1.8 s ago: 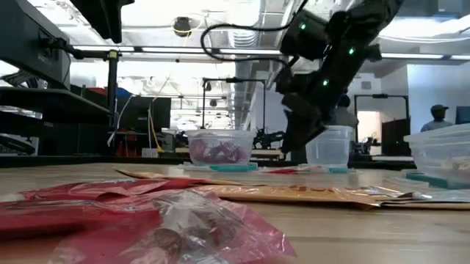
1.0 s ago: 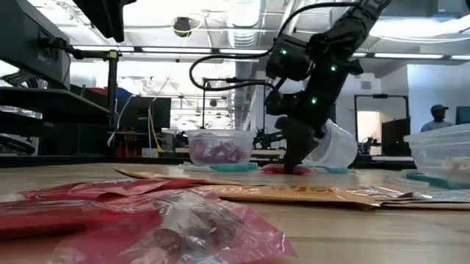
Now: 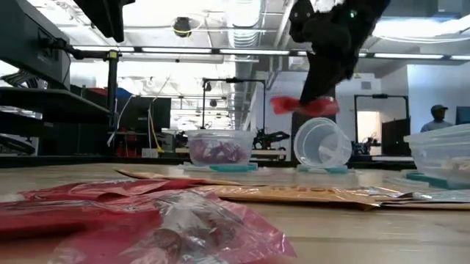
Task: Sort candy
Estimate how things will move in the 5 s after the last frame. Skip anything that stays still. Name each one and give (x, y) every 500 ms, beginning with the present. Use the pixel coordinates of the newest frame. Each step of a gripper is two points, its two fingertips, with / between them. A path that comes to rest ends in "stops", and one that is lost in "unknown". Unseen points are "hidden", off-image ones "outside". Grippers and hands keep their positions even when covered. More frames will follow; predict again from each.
red candy packet: (304, 106) (318, 163) (321, 175) stops
left gripper: (107, 37)/(120, 42) (110, 36)/(123, 41) (110, 36)/(123, 41) (107, 45)/(120, 48) (105, 59)/(117, 60) (105, 59)/(119, 60) (106, 59)/(120, 59) (104, 58)/(117, 59) (104, 58)/(117, 59) (108, 55)/(121, 57) (101, 52)/(115, 56)
right gripper: (304, 106)/(301, 103) (301, 101)/(308, 100) (316, 106)/(313, 103) (322, 125)/(319, 121) (326, 130)/(323, 126) (333, 129)/(329, 125) (341, 128)/(336, 125) (342, 130)/(330, 125) (356, 107)/(348, 100) (342, 137)/(337, 132) (328, 157)/(324, 153)

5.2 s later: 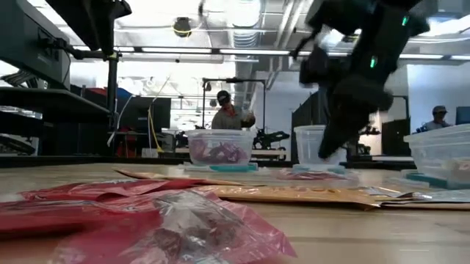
red candy packet: (316, 175) (310, 175) (303, 175) (254, 126) (222, 117) (219, 147) stops
red candy packet: (112, 191) (112, 191) (112, 191) (112, 191) (112, 191) (112, 191) (114, 190) (125, 190) (158, 186) (182, 171) (207, 155)
pink and clear candy packet: (184, 233) (184, 233) (184, 233) (184, 233) (184, 233) (184, 233) (184, 233) (187, 234) (192, 237) stops
orange and silver candy packet: (283, 195) (283, 195) (283, 195) (283, 195) (283, 195) (283, 195) (283, 195) (285, 195) (296, 194) stops
orange candy packet: (187, 180) (187, 180) (187, 180) (187, 180) (187, 180) (187, 180) (187, 180) (189, 180) (195, 182) stops
left gripper: (95, 50)/(109, 55) (95, 50)/(109, 55) (99, 48)/(115, 53) outside outside (109, 49)/(118, 53) (95, 128)/(111, 131) (111, 187)/(126, 185) (153, 186)/(165, 187) (179, 154)/(187, 153) (204, 121)/(209, 120)
right gripper: (324, 159)/(319, 155) (314, 179)/(306, 171) (304, 180)/(300, 175) (254, 130)/(251, 126) (234, 102)/(229, 98) (270, 91)/(264, 78) (323, 53)/(322, 34) (358, 32)/(356, 20) (335, 82)/(334, 52) (333, 100)/(331, 79) (331, 119)/(328, 106)

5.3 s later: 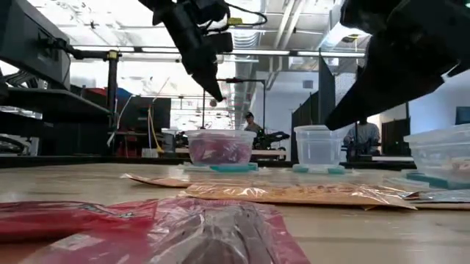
red candy packet: (72, 220) (72, 220) (72, 220) (73, 218) (74, 216) (75, 214) (172, 62) (218, 115) (221, 142) hidden (221, 142)
pink and clear candy packet: (192, 237) (192, 237) (192, 237) (199, 237) (207, 237) (214, 238) (214, 238) (214, 238) (213, 237) (210, 234) (265, 236)
left gripper: (219, 101)/(222, 100) (134, 90)/(145, 92) (50, 79)/(67, 84) (29, 120)/(52, 116) (25, 173)/(54, 159) (21, 226)/(55, 202) (166, 64)/(173, 62) (213, 106)/(218, 104) (204, 98)/(209, 98) (177, 55)/(183, 56) (157, 33)/(163, 37)
right gripper: (330, 130)/(326, 122) (345, 121)/(345, 103) (360, 113)/(363, 84) (365, 119)/(369, 85) (367, 127)/(372, 92) (369, 136)/(375, 98) (341, 141)/(341, 113) (324, 159)/(319, 146) (309, 196)/(287, 181) (264, 245)/(207, 209) (292, 263)/(222, 231)

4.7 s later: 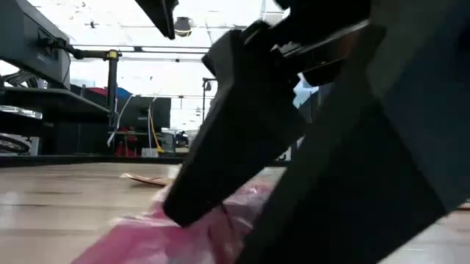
pink and clear candy packet: (209, 233) (283, 238) (254, 178) (225, 118) (221, 134) (222, 141) stops
left gripper: (166, 37)/(173, 40) (154, 31)/(159, 34) (150, 22)/(155, 24) (146, 13)/(151, 13) (148, 22)/(153, 22) (164, 50)/(170, 48) (181, 60)/(186, 57) (196, 65)/(201, 61) (218, 88)/(224, 83) (232, 101)/(239, 95) (236, 98)/(242, 92)
right gripper: (246, 263)/(175, 220) (292, 261)/(264, 236) (255, 189)/(238, 174) (218, 117)/(212, 111) (222, 110)/(219, 97) (277, 91)/(274, 77) (286, 81)/(287, 58) (280, 74)/(289, 40) (282, 78)/(292, 47) (284, 82)/(295, 52) (284, 84)/(296, 54)

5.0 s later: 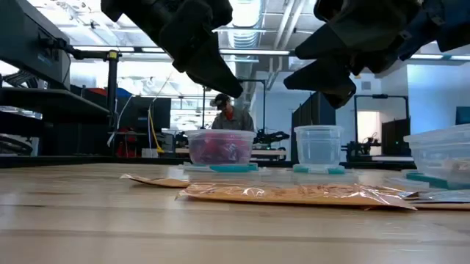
orange and silver candy packet: (296, 194) (296, 194) (296, 194) (296, 194) (303, 192) (314, 187) (325, 139) (327, 90) (323, 96) (324, 121) (325, 123)
left gripper: (236, 98)/(242, 92) (236, 98)/(242, 92) (236, 100)/(242, 94) (207, 85)/(213, 80) (176, 75)/(181, 71) (171, 75)/(176, 71) (175, 52)/(180, 48) (179, 49)/(184, 45) (179, 60)/(183, 57) (177, 66)/(181, 62) (175, 67)/(180, 63)
right gripper: (284, 84)/(296, 54) (285, 85)/(297, 55) (285, 85)/(297, 55) (292, 121)/(292, 100) (298, 188)/(285, 173) (292, 203)/(287, 182) (308, 151)/(304, 139) (314, 98)/(310, 92) (312, 102)/(309, 98) (316, 124)/(313, 121) (319, 122)/(313, 119)

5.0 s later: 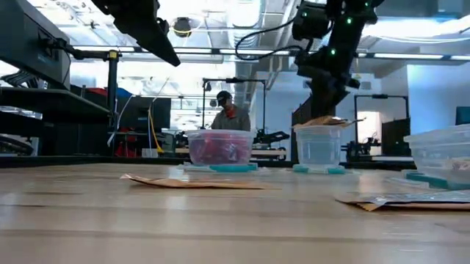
orange and silver candy packet: (325, 123) (325, 124) (327, 133) (329, 140) (331, 144) stops
orange candy packet: (197, 183) (197, 183) (197, 183) (197, 183) (197, 183) (197, 183) (197, 183) (197, 183) (205, 181) (226, 178) (239, 177)
left gripper: (175, 67)/(180, 63) (175, 67)/(180, 63) (176, 69)/(180, 66) (176, 71)/(181, 68) (176, 72)/(181, 69) (176, 72)/(181, 69) (174, 73)/(179, 70) (185, 97)/(190, 93) (214, 143)/(219, 138) (232, 169)/(239, 166) (243, 185)/(250, 182)
right gripper: (319, 122)/(313, 119) (323, 121)/(319, 119) (325, 132)/(321, 129) (323, 142)/(319, 139) (315, 149)/(311, 146) (326, 121)/(322, 118) (337, 87)/(334, 84) (356, 52)/(353, 47) (385, 25)/(381, 19) (400, 23)/(396, 16) (409, 21)/(405, 14)

